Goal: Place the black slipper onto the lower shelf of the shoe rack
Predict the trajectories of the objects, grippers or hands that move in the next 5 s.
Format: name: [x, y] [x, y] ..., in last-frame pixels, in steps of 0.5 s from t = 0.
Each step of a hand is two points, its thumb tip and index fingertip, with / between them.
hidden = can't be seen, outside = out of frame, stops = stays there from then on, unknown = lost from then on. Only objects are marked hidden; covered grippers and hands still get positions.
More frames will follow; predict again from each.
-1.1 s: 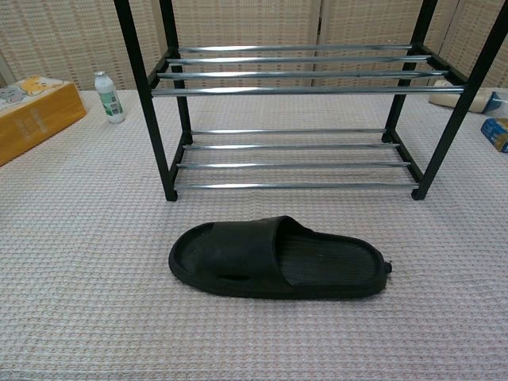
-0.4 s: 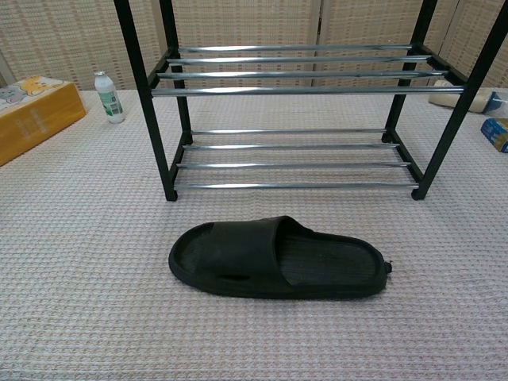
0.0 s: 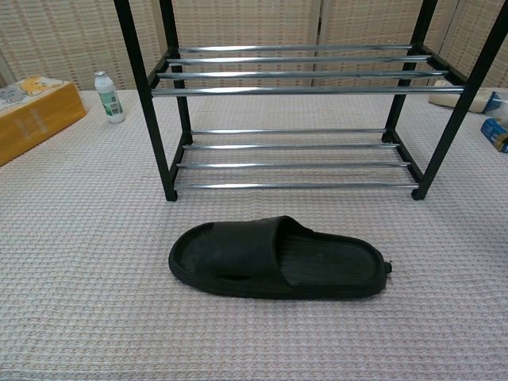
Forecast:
black slipper: [276, 260] [276, 260] [276, 260] [276, 260] [264, 251] [268, 234] [287, 198] [300, 166] [291, 154] [288, 150] [291, 158]
silver robot hand: outside [401, 279]/[348, 168] [344, 299]/[293, 202] [333, 308]/[282, 213] [310, 287]/[269, 207] [314, 270]/[278, 194] [330, 236]/[303, 161] [335, 202]/[317, 135] [317, 186]/[307, 126] [312, 180]/[303, 114] [323, 192]/[311, 115]

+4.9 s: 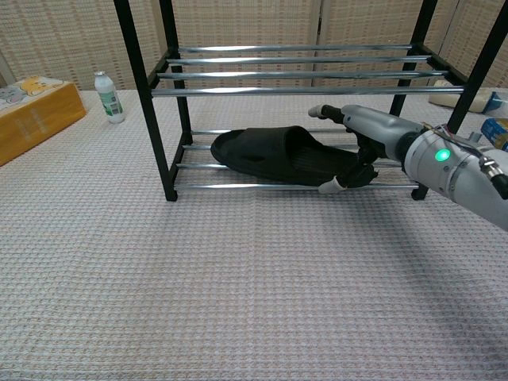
black slipper: [291, 158] [291, 158] [291, 158] [287, 156] [280, 154] [276, 155] [275, 156] [275, 156] [270, 157] stops
silver robot hand: [320, 190]/[310, 113] [334, 199]/[319, 125] [336, 194]/[324, 128] [333, 198]/[318, 134] [321, 208]/[303, 139] [304, 215]/[282, 143] [309, 207]/[284, 132] [318, 217]/[292, 146] [305, 226]/[278, 153] [386, 214]/[353, 130] outside

